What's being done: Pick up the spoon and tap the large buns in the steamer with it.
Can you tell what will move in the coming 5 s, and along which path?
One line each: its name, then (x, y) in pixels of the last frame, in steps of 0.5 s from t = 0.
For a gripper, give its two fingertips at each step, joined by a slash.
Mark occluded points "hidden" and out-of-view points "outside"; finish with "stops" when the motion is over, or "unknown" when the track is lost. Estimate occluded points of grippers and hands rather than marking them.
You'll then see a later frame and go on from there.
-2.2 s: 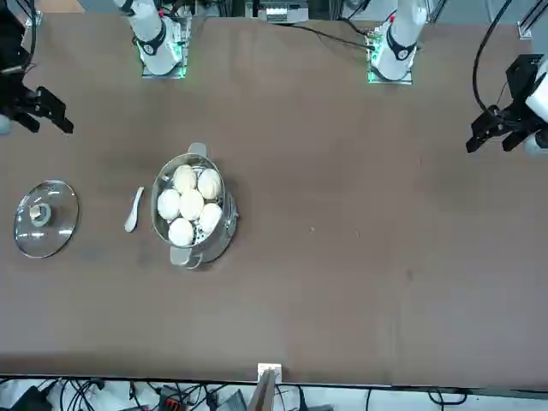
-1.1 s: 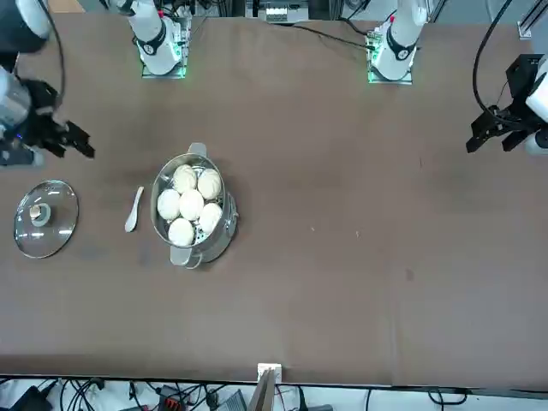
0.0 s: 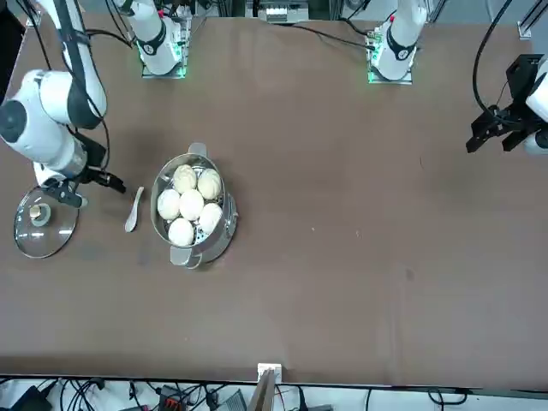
left gripper: (126, 187)/(123, 193) (135, 193)/(132, 198) (142, 198)/(140, 203) (146, 199)/(142, 206) (147, 199)/(142, 206) (147, 199)/(142, 206) (147, 200)/(143, 207) (148, 201)/(143, 208) (147, 203)/(143, 209) stops

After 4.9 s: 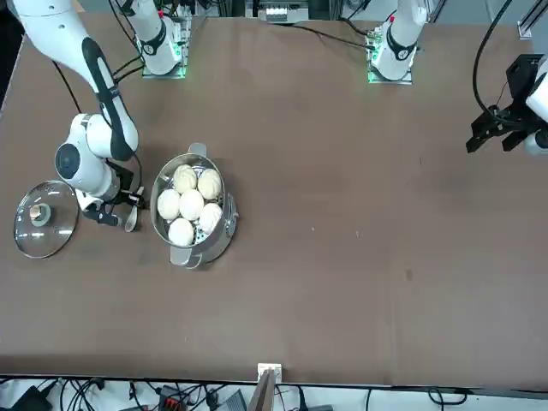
white spoon: (134, 212) (133, 212) (133, 212) (126, 210) (119, 202) (130, 181) (163, 176) (178, 178) (187, 182) (189, 188) (188, 189)
left gripper: (144, 203)/(141, 208) (142, 203)/(140, 207) (142, 203)/(140, 207) (136, 201)/(134, 205) (131, 192)/(129, 197) (143, 169)/(140, 174) (175, 161)/(172, 167) (188, 167)/(186, 172) (197, 170)/(194, 176) (200, 176)/(197, 182) (198, 178)/(196, 183)

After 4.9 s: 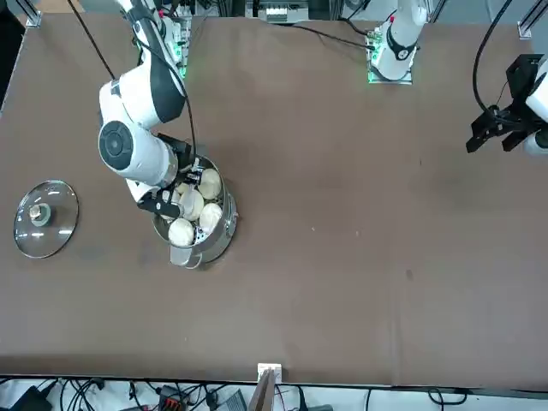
white spoon: (188, 189) (187, 189) (187, 193) (188, 194) (184, 192) (183, 191) (188, 191) (181, 191) (150, 190) (123, 191) (117, 197)
left gripper: (199, 178)/(196, 183) (197, 176)/(194, 182) (201, 181)/(198, 186) (201, 181)/(199, 186) (195, 180)/(193, 185) (195, 180)/(192, 185) (198, 182)/(196, 187) (190, 182)/(188, 187) (159, 182)/(158, 189) (135, 182)/(133, 189) (129, 186)/(127, 192)

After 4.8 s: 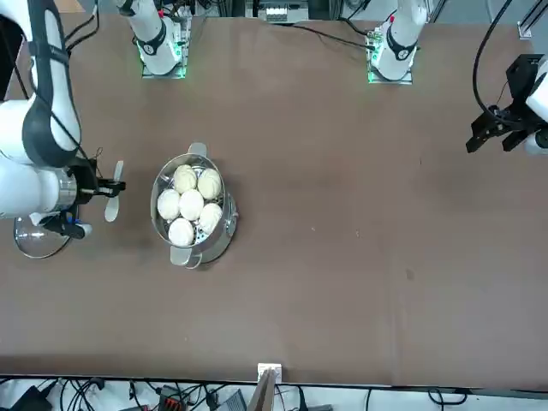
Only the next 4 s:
white spoon: (114, 194) (120, 200) (126, 206) (131, 210) (136, 212) stops
left gripper: (126, 183)/(124, 189) (131, 189)/(129, 195) (136, 195)/(135, 200) (142, 200)/(140, 205) (146, 203)/(144, 209) (148, 204)/(147, 213) (149, 206)/(147, 216) (128, 204)/(127, 212) (102, 184)/(100, 192)

